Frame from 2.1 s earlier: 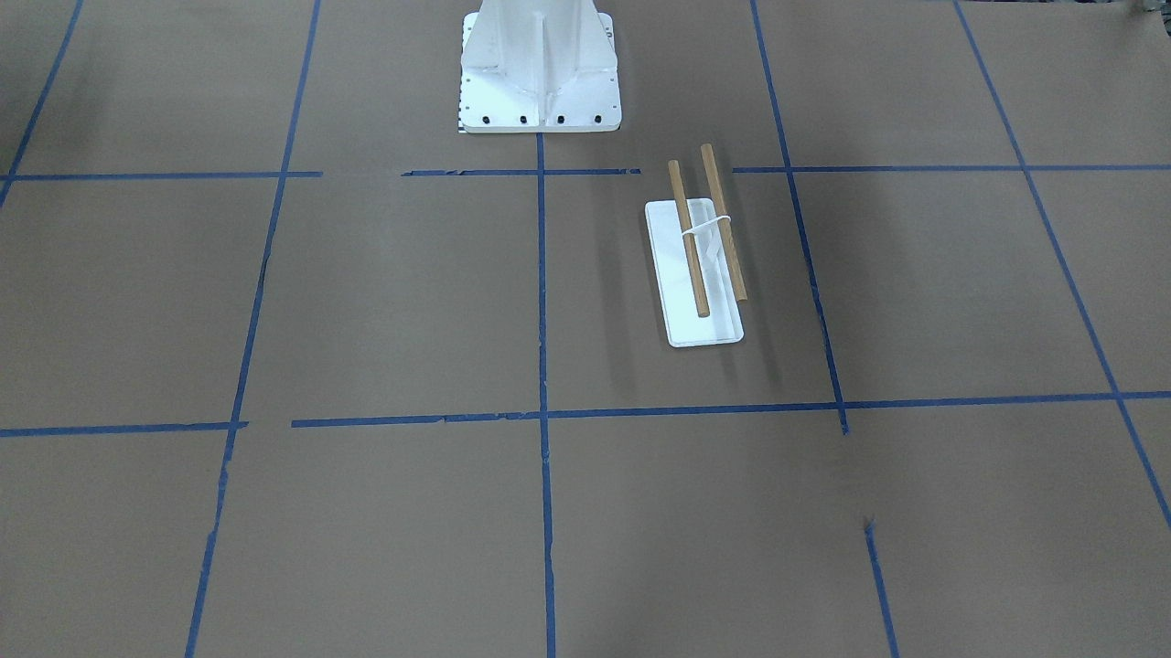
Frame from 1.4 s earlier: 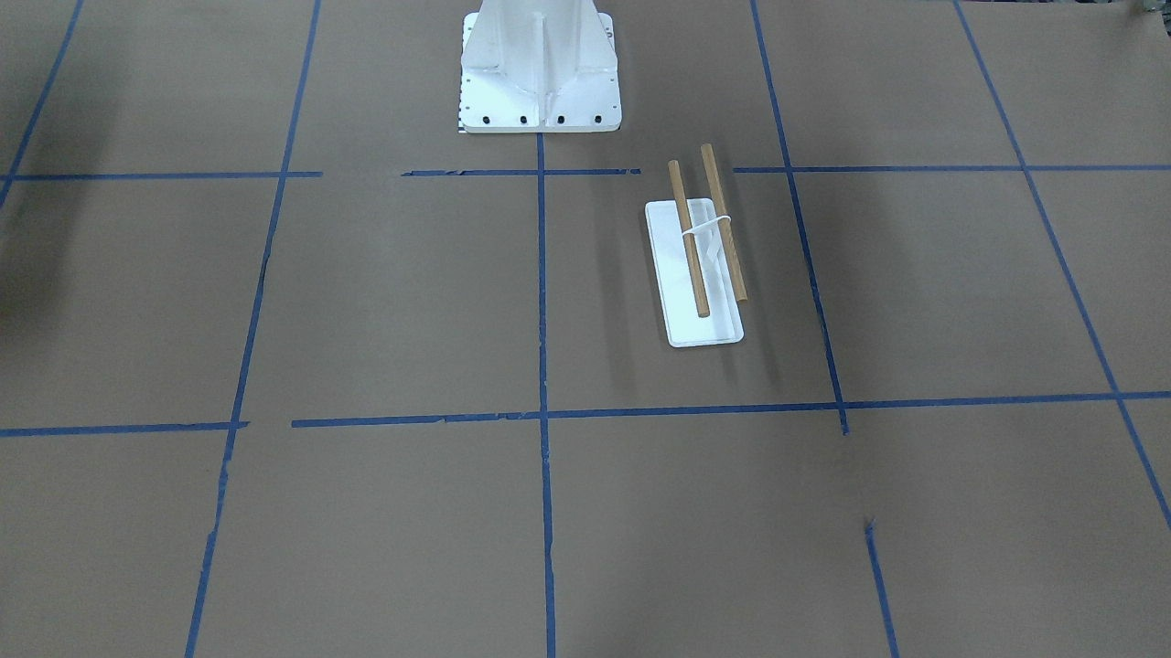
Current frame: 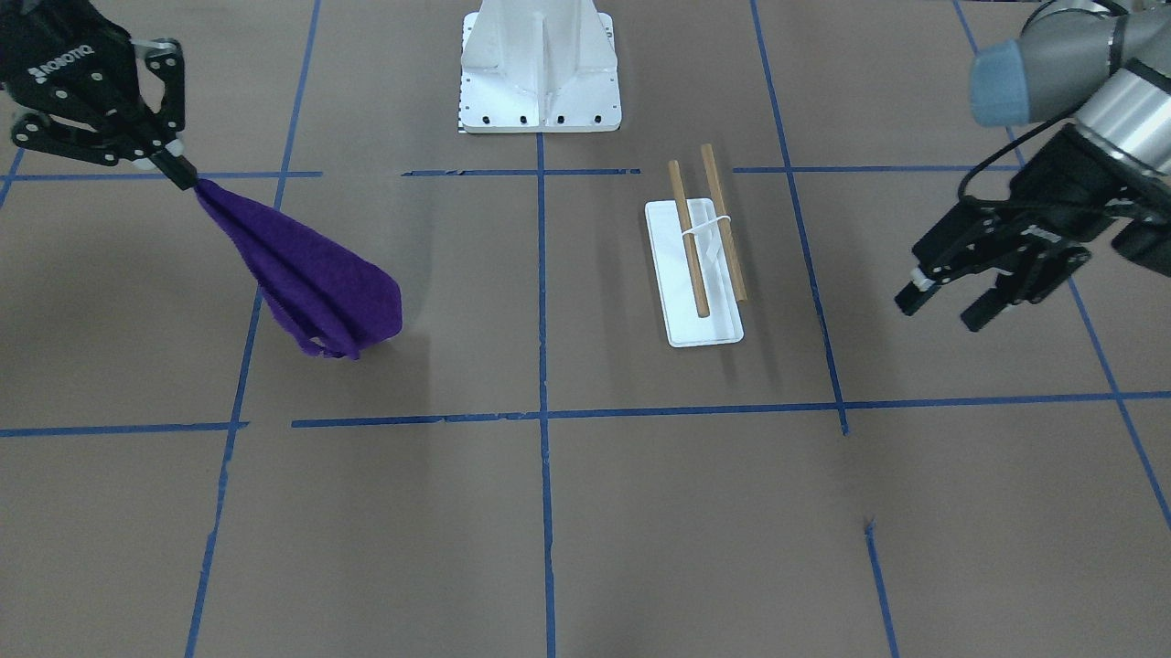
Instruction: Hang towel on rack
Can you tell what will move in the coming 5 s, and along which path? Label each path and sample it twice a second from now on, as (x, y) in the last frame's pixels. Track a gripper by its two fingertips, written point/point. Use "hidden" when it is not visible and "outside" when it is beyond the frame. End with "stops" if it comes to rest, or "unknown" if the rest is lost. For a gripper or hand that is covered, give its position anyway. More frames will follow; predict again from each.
purple towel: (315, 280) (372, 280) (423, 263) (458, 229) (469, 248) (472, 241) (471, 242) (533, 264) (605, 287) (666, 295) (709, 278)
robot's left gripper: (927, 323)/(865, 311) (712, 305)/(669, 321) (579, 278)/(537, 302) (528, 241)/(488, 259) (505, 222)/(474, 233) (496, 222)/(472, 229) (483, 222)/(483, 223) (522, 217)/(521, 217) (628, 235)/(627, 235) (745, 263)/(744, 263) (818, 273)/(817, 273)
robot's right gripper: (205, 183)/(205, 183) (332, 171)/(332, 171) (392, 142)/(392, 142) (426, 121)/(426, 121) (428, 121)/(428, 121) (432, 119)/(432, 119) (434, 121)/(434, 121) (439, 125)/(407, 146) (376, 172)/(295, 212) (223, 233)/(132, 267) (90, 244)/outside

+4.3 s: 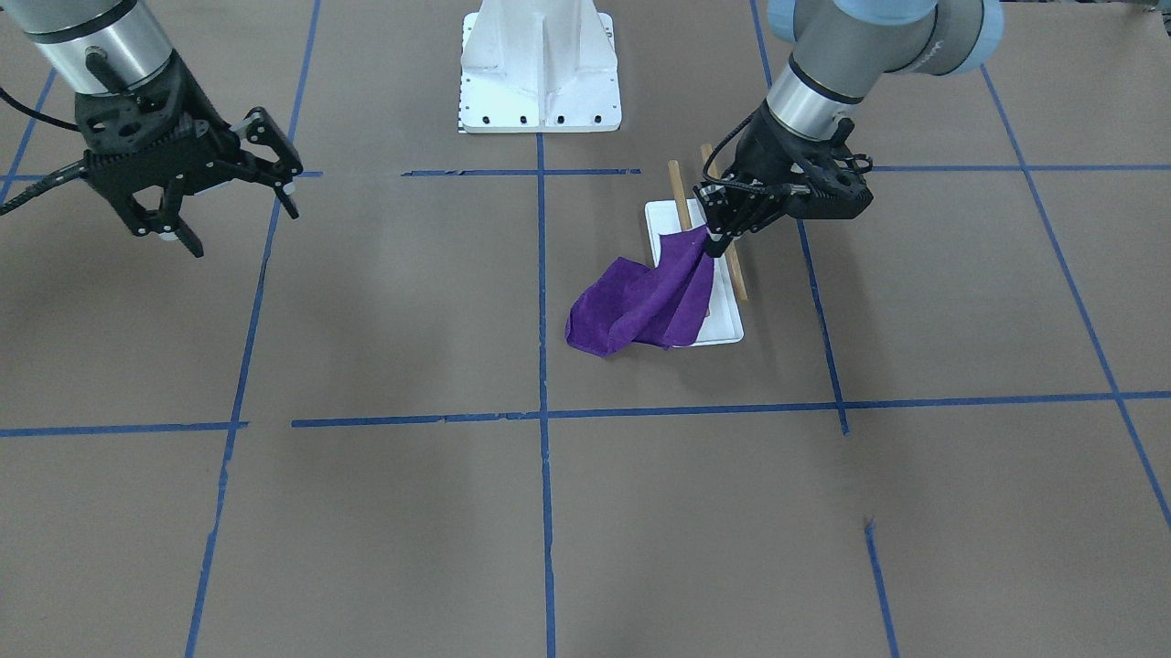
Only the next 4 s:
purple towel: (650, 302) (693, 284) stops
robot's left gripper: (704, 256)/(703, 256) (801, 271)/(799, 271) (831, 276)/(818, 274) (932, 293)/(863, 276) (1146, 286)/(1062, 277) outside outside stops
robot's right gripper: (283, 220)/(197, 255) (121, 240)/(26, 276) (69, 247)/outside outside outside outside stops

